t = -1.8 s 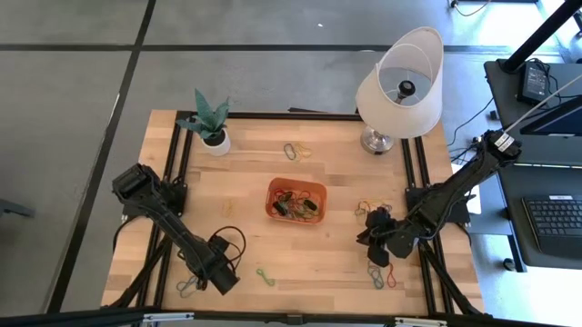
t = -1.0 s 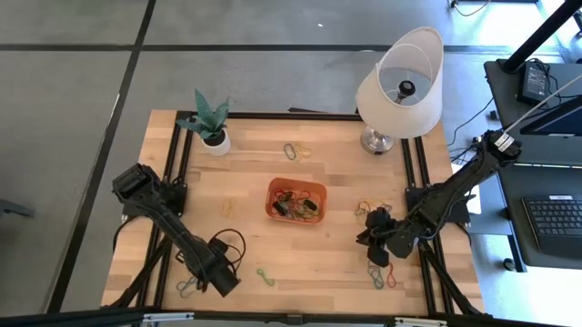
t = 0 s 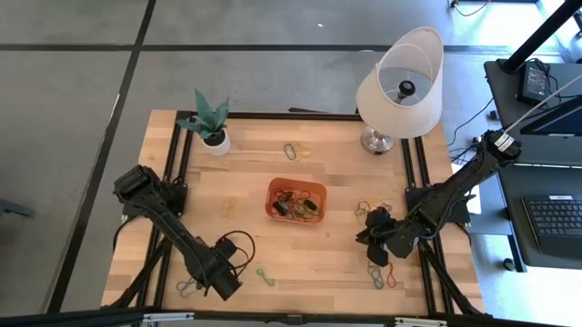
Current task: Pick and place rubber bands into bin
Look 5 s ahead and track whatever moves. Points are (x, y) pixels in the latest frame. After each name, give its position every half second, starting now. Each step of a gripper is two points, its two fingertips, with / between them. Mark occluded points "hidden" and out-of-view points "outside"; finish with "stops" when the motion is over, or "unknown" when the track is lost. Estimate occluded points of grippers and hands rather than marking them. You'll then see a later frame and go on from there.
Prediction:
robot's left gripper: (211, 264)/(215, 270) (207, 269)/(211, 275) (203, 268)/(203, 268) (199, 264)/(199, 264) (236, 230)/(236, 231) (282, 193)/(283, 193) (297, 199)/(297, 201) (294, 193)/(295, 201) (292, 192)/(294, 198) (261, 224)/(261, 224) (234, 246)/(234, 247)
robot's right gripper: (356, 241)/(357, 238) (356, 242)/(357, 238) (356, 242)/(357, 238) (355, 239)/(356, 235) (354, 237)/(355, 233) (353, 236)/(354, 232) (350, 229)/(351, 225) stops

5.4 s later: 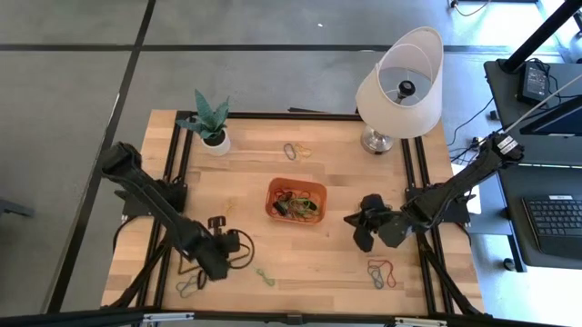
robot's left gripper: (231, 250)/(231, 250) (233, 234)/(233, 234) (235, 210)/(235, 210) stops
robot's right gripper: (344, 220)/(344, 220) (360, 209)/(361, 209) (361, 205)/(366, 205) (358, 207)/(363, 207) (360, 207)/(361, 207) (370, 207)/(370, 207) (371, 197)/(371, 197) (318, 194)/(318, 194) (292, 187)/(292, 187) (293, 204)/(294, 204) (290, 207)/(291, 206)

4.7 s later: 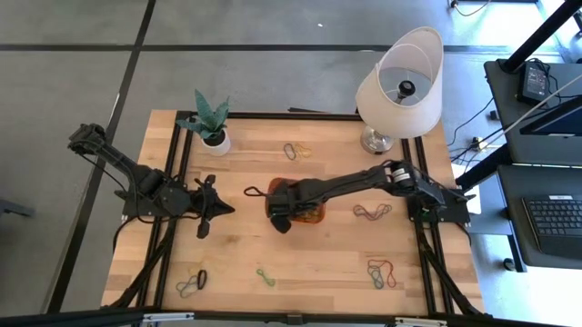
robot's left gripper: (235, 211)/(235, 211) (235, 211)/(235, 211) (235, 211)/(235, 211) (237, 214)/(237, 214) (253, 213)/(253, 213) (241, 229)/(241, 229) (219, 261)/(220, 262) (202, 275)/(202, 275) (198, 274)/(199, 275) (200, 270)/(203, 272) (202, 273)/(205, 275)
robot's right gripper: (292, 208)/(293, 207) (290, 207)/(292, 205) (292, 206)/(299, 201) (314, 197)/(320, 191) (357, 202)/(360, 198) (363, 206)/(365, 203) stops

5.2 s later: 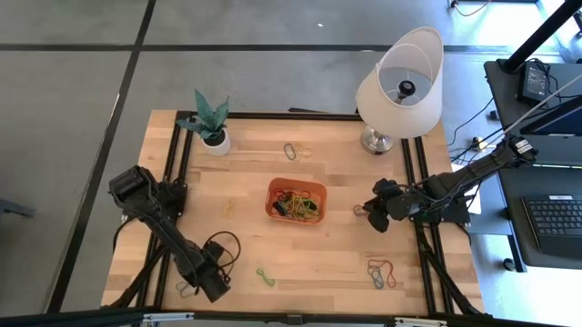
robot's left gripper: (204, 273)/(206, 274) (221, 260)/(221, 260) (269, 208)/(269, 208) (314, 189)/(314, 190) (317, 192)/(318, 196) (313, 188)/(315, 195) (292, 188)/(293, 192) (266, 211)/(266, 211) (244, 199)/(244, 199) (233, 186)/(233, 186) (233, 191)/(233, 191)
robot's right gripper: (363, 209)/(364, 206) (362, 209)/(363, 206) (359, 209)/(361, 206) (358, 208)/(360, 206) (359, 208)/(361, 205) (360, 208)/(362, 205) (360, 208)/(362, 205) (353, 204)/(355, 201) (319, 175)/(320, 175) (282, 145)/(282, 144) (280, 147)/(284, 145)

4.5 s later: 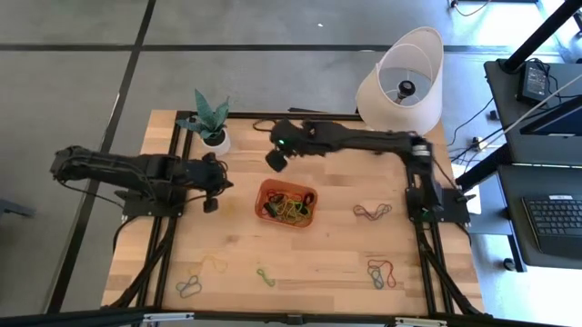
robot's right gripper: (282, 145)/(282, 144) (280, 147)/(284, 145) (284, 160)/(291, 156) (292, 167)/(293, 166) (285, 147)/(285, 147) (284, 153)/(284, 153) (285, 188)/(285, 188) (292, 200)/(294, 199) (284, 198)/(290, 192) (309, 191)/(312, 187) (355, 193)/(355, 192)

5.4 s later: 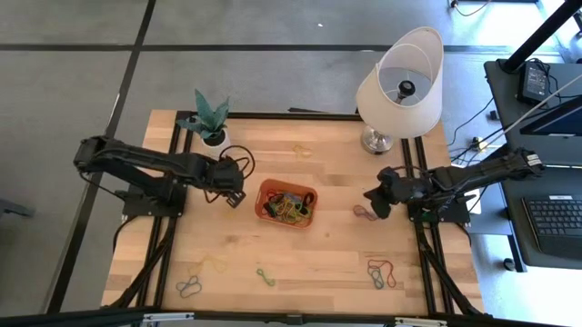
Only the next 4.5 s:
small yellow rubber band: (227, 208) (227, 208) hidden hidden hidden hidden hidden hidden hidden (286, 205)
robot's left gripper: (230, 185)/(231, 185) (224, 194)/(234, 199) (224, 206)/(236, 211) (226, 209)/(235, 213) (228, 211)/(228, 211) (264, 202)/(264, 202) (283, 201)/(283, 201) (280, 204)/(284, 206) (279, 202)/(285, 206) (276, 201)/(277, 201)

